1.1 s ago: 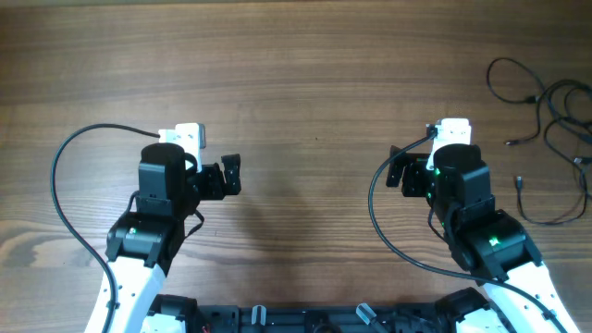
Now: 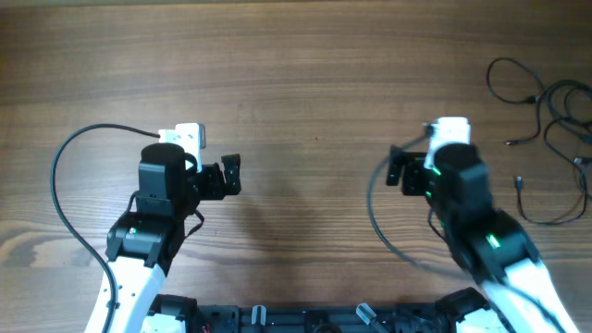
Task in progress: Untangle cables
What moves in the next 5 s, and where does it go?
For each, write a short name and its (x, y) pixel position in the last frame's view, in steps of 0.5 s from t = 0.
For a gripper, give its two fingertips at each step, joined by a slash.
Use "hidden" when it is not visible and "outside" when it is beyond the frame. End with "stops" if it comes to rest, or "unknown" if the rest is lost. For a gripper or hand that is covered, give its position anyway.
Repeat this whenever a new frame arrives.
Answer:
robot's right gripper: (394, 149)/(444, 148) (399, 161)/(450, 157) (391, 171)/(439, 165) (376, 147)/(423, 141) (389, 163)/(438, 155) (382, 179)/(426, 170) (385, 185)/(427, 179) (382, 151)/(429, 141) (391, 168)/(439, 158) (389, 157)/(439, 143) (395, 173)/(443, 160)

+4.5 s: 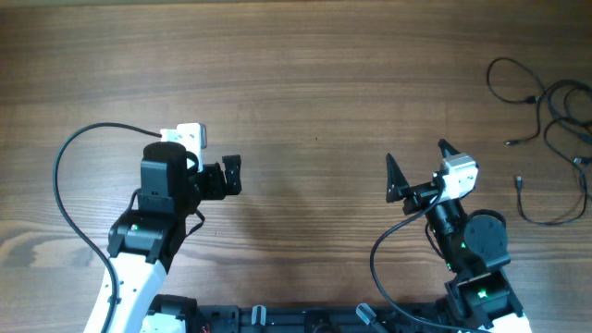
robot's left gripper: (194, 161)/(239, 160) (194, 161)/(239, 160) (194, 161)/(239, 160) (194, 161)/(239, 160) (194, 161)/(239, 160) (194, 161)/(239, 160) (179, 195)/(224, 194) (161, 177)/(208, 175) (154, 177)/(204, 176) stops
robot's right gripper: (390, 157)/(439, 142) (397, 176)/(445, 163) (422, 174)/(476, 165) (423, 171)/(476, 166) stops

